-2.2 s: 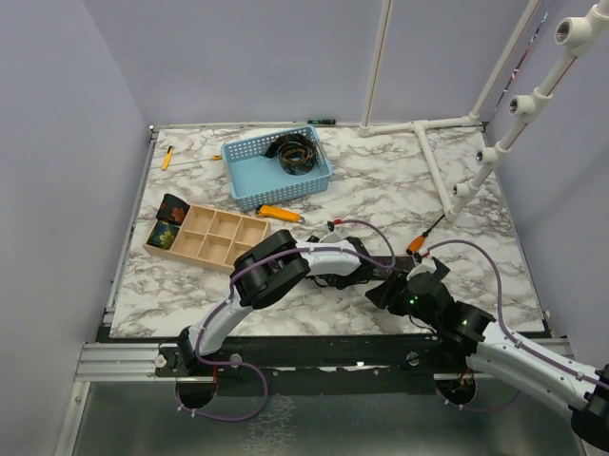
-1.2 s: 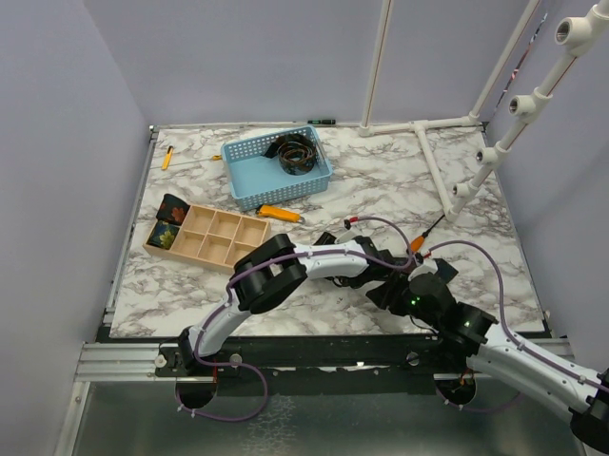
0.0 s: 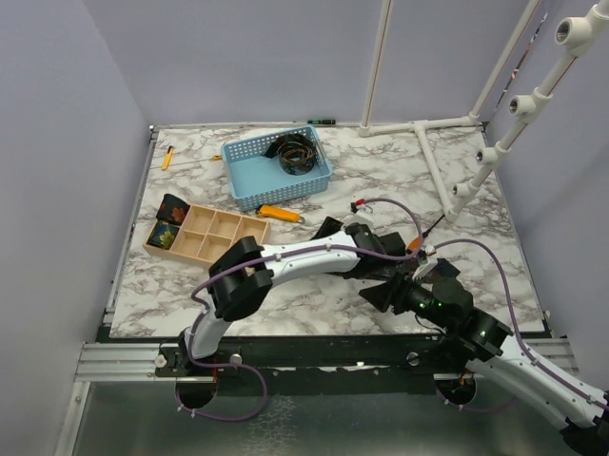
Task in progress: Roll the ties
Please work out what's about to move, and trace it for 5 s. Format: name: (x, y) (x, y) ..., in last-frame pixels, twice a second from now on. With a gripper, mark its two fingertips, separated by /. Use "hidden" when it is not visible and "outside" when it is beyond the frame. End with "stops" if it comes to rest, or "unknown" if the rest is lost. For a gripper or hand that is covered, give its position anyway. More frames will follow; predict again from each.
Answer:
dark patterned tie: (373, 266) (373, 266) (373, 266) (374, 266) (375, 267) (375, 267) (375, 267) (374, 267) (365, 264) (351, 262) (346, 261)
robot's left gripper: (307, 243)/(326, 251) (252, 225)/(283, 222) (270, 235)/(296, 232) (273, 247)/(297, 244) (285, 254)/(308, 252) (296, 261)/(314, 260) (297, 262)/(309, 260) (302, 262)/(306, 261) (284, 258)/(290, 258) (265, 253)/(271, 254) (272, 248)/(278, 250)
robot's right gripper: (360, 291)/(370, 290) (328, 276)/(340, 277) (303, 254)/(313, 256) (317, 258)/(325, 260) (323, 261)/(330, 262) (324, 260)/(329, 262) (323, 260)/(329, 262) (322, 261)/(328, 262) (335, 264)/(344, 266) (357, 281)/(365, 283) (363, 288)/(370, 290)

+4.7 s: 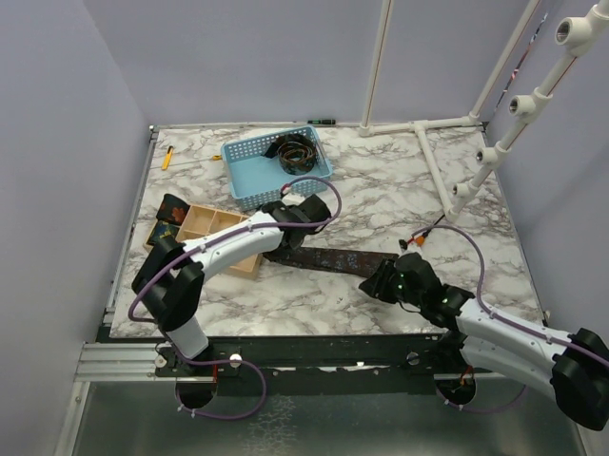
robot's left gripper: (267, 250)/(273, 251) (278, 246)/(282, 248) (284, 246)/(288, 249) (285, 240)/(299, 252) (291, 241)/(316, 256) (279, 222)/(315, 228) (269, 209)/(300, 212) (264, 212)/(292, 214) (266, 228)/(293, 228) (276, 236)/(300, 235) (276, 236)/(300, 236)
robot's right gripper: (361, 285)/(368, 287) (366, 291)/(372, 293) (369, 294)/(375, 295) (370, 295)/(376, 297) (369, 295)/(378, 298) (362, 281)/(379, 285) (345, 261)/(363, 263) (323, 221)/(338, 224) (306, 240)/(320, 241) (307, 251)/(320, 252) (311, 247)/(321, 248)

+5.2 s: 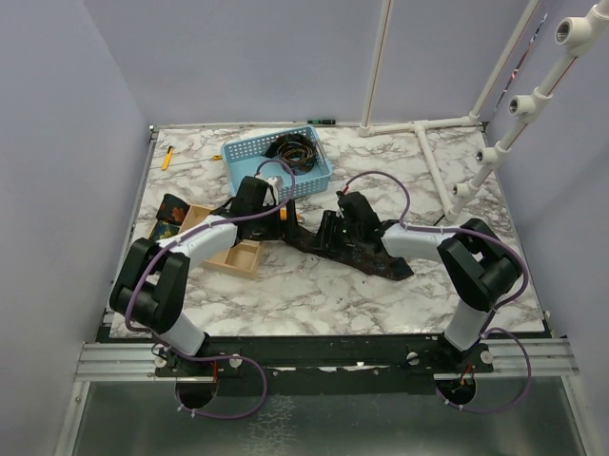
dark patterned tie: (349, 254) (352, 253) (355, 253) (358, 256) (360, 259) (359, 260) (358, 261) (357, 261) (356, 262) (350, 267) (342, 277)
robot's left gripper: (277, 234)/(301, 234) (284, 219)/(306, 222) (296, 228)/(310, 230) (298, 250)/(306, 249) (290, 258)/(309, 255) (281, 257)/(302, 254) (284, 261)/(304, 258) (295, 258)/(312, 256) (304, 261)/(305, 261) (296, 270)/(297, 270) (288, 274)/(288, 274)
robot's right gripper: (312, 244)/(323, 246) (315, 241)/(325, 243) (316, 241)/(326, 243) (319, 252)/(329, 253) (325, 259)/(337, 260) (315, 255)/(325, 256) (315, 259)/(324, 261) (315, 261)/(323, 262) (315, 261)/(323, 263) (341, 243)/(351, 245) (356, 269)/(363, 271)

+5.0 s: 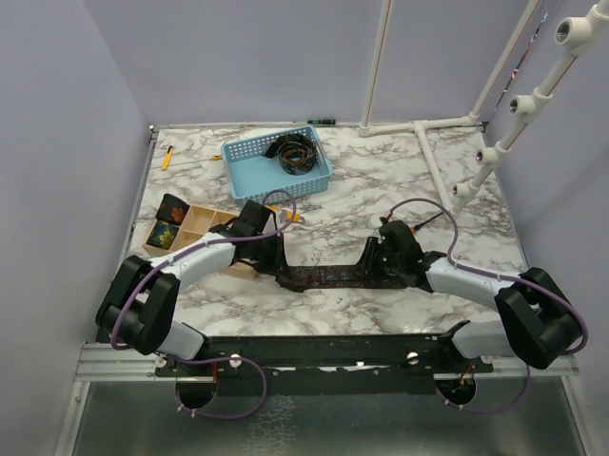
dark patterned tie: (343, 276) (338, 278) (333, 269) (341, 268) (352, 269) (360, 269) (363, 269) (363, 268) (366, 266) (371, 264) (371, 262)
robot's left gripper: (288, 274)/(289, 274) (283, 265)/(283, 265) (272, 258)/(273, 258) (285, 252)/(286, 252) (295, 251)/(296, 251) (301, 243)/(314, 256) (309, 240)/(329, 255) (314, 243)/(335, 256) (324, 248)/(346, 261) (334, 247)/(361, 259) (333, 235)/(364, 246)
robot's right gripper: (356, 269)/(363, 270) (360, 279)/(369, 281) (365, 292)/(373, 294) (363, 294)/(371, 296) (362, 297)/(369, 298) (360, 299)/(366, 299) (359, 296)/(365, 294) (358, 296)/(364, 294) (358, 299)/(363, 296) (359, 301)/(364, 297) (360, 300)/(369, 293)

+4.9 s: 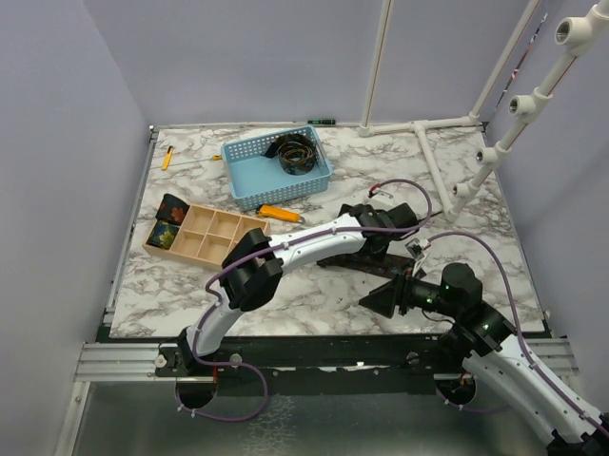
robot's left gripper: (334, 238)/(364, 249) (298, 206)/(334, 208) (271, 235)/(300, 231) (288, 239)/(314, 237) (288, 246)/(312, 245) (289, 253)/(314, 251) (304, 256)/(327, 258) (312, 267)/(318, 268) (323, 288)/(323, 288) (341, 278)/(341, 278) (346, 273)/(346, 273)
robot's right gripper: (360, 301)/(368, 294) (354, 295)/(369, 293) (336, 253)/(356, 258) (338, 251)/(353, 255) (352, 256)/(362, 258) (361, 260)/(370, 262) (362, 255)/(374, 258) (350, 219)/(359, 221) (337, 221)/(340, 221) (339, 235)/(341, 235) (337, 239)/(339, 239)

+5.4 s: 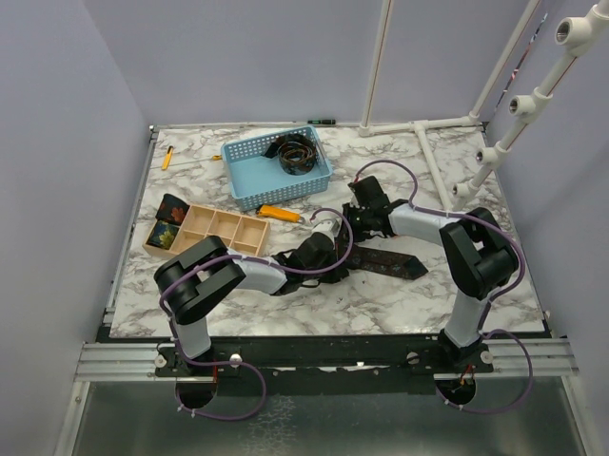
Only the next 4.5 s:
robot's left gripper: (347, 272)/(347, 272) (341, 285)/(342, 285) (314, 277)/(314, 277) (286, 265)/(302, 264) (281, 266)/(305, 265) (280, 258)/(309, 256) (299, 247)/(323, 243) (309, 258)/(332, 257) (322, 259)/(345, 259) (331, 265)/(352, 267)
robot's right gripper: (337, 241)/(338, 241) (348, 217)/(354, 218) (341, 223)/(347, 224) (336, 241)/(341, 242) (339, 250)/(344, 251) (361, 195)/(381, 199) (361, 260)/(377, 262) (357, 261)/(369, 262) (359, 266)/(368, 268) (360, 265)/(369, 267)

